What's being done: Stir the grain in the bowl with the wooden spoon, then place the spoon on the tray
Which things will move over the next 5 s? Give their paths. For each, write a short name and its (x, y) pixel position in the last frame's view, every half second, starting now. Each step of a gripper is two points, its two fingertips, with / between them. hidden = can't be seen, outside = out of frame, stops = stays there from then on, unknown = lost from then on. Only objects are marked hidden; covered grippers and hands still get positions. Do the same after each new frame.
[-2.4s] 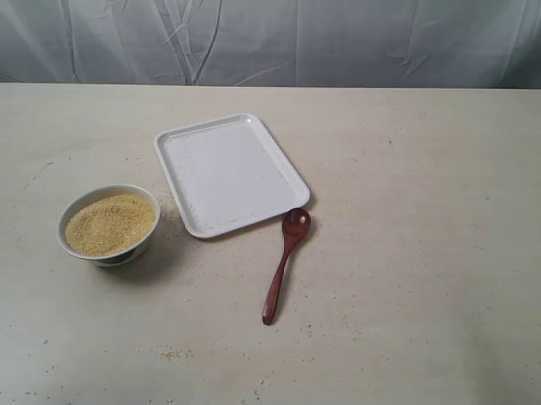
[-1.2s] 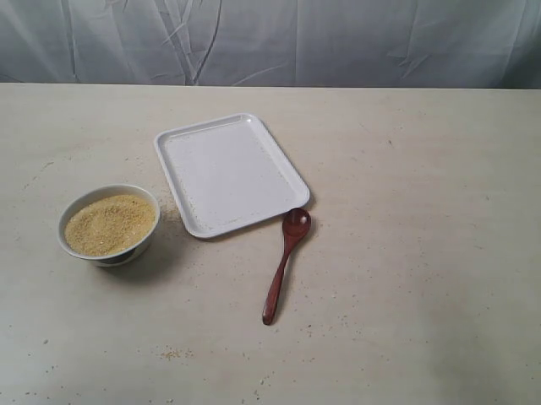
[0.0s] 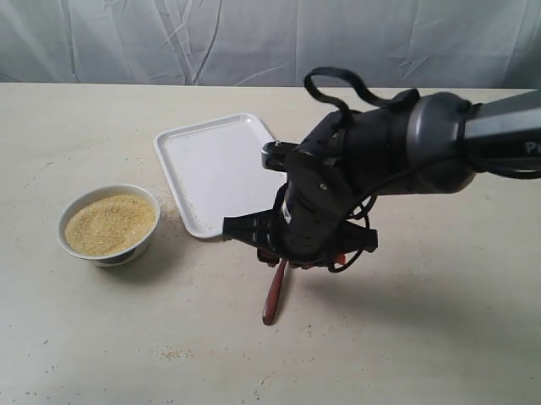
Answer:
dark wooden spoon: (286, 260) (286, 260) (293, 219) (232, 217) (170, 214) (145, 211) (145, 206) (145, 202) stops
robot's right gripper: (248, 283)/(284, 281) (249, 294)/(278, 293) (262, 254)/(274, 253) (183, 198)/(191, 189) (132, 253)/(132, 242) (124, 245)/(129, 213) (156, 288)/(186, 273) (151, 249)/(177, 234) (163, 238)/(163, 238) (176, 249)/(176, 249) (210, 252)/(210, 252)

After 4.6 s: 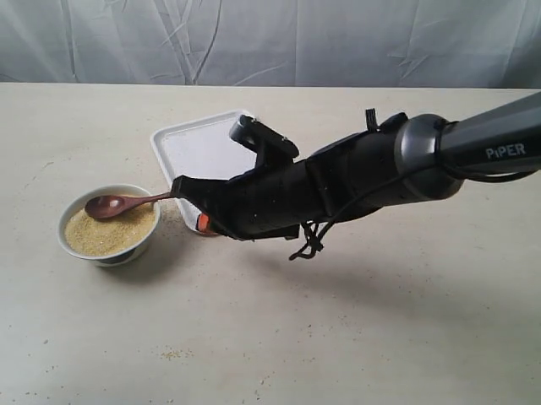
dark wooden spoon: (145, 201) (145, 201) (145, 201) (145, 201) (145, 201) (145, 202) (130, 197) (105, 191) (111, 163) (137, 175) (116, 151)
robot's right gripper: (170, 252)/(170, 252) (266, 229)/(266, 229) (204, 183)/(205, 183) (156, 209)/(178, 233) (143, 199)/(164, 226) (157, 196)/(160, 201) (122, 134)/(128, 138) (63, 169)/(72, 167) (49, 162)/(58, 159) (83, 171)/(91, 168) (55, 143)/(64, 140)

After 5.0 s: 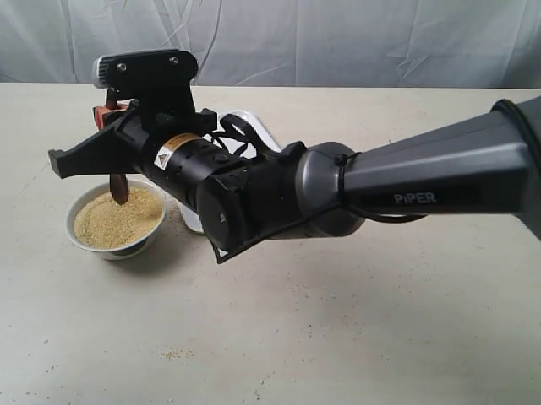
dark wooden spoon: (116, 151) (136, 180) (120, 178) (113, 174) (130, 161) (139, 175) (120, 143) (176, 124) (254, 150) (278, 186) (297, 215)
robot's right gripper: (55, 143)/(64, 140) (80, 177)/(88, 173) (57, 146)/(66, 143) (54, 189)/(63, 186) (73, 119)/(82, 116) (81, 173)/(89, 170) (43, 151)/(53, 147) (118, 87)/(127, 87) (203, 121)/(208, 121) (192, 145)/(228, 145) (265, 104)/(271, 102)

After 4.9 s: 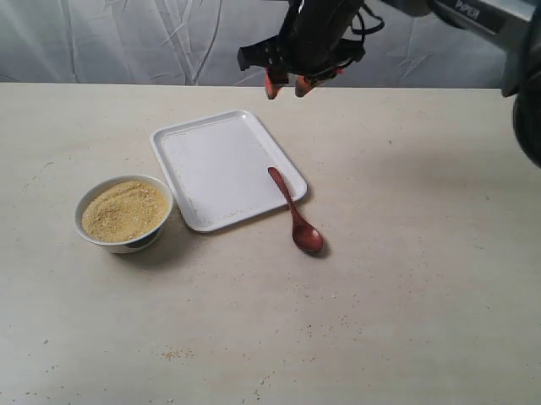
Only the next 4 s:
robot's right gripper: (242, 108)/(268, 103) (330, 125)/(332, 125) outside outside outside outside outside outside outside

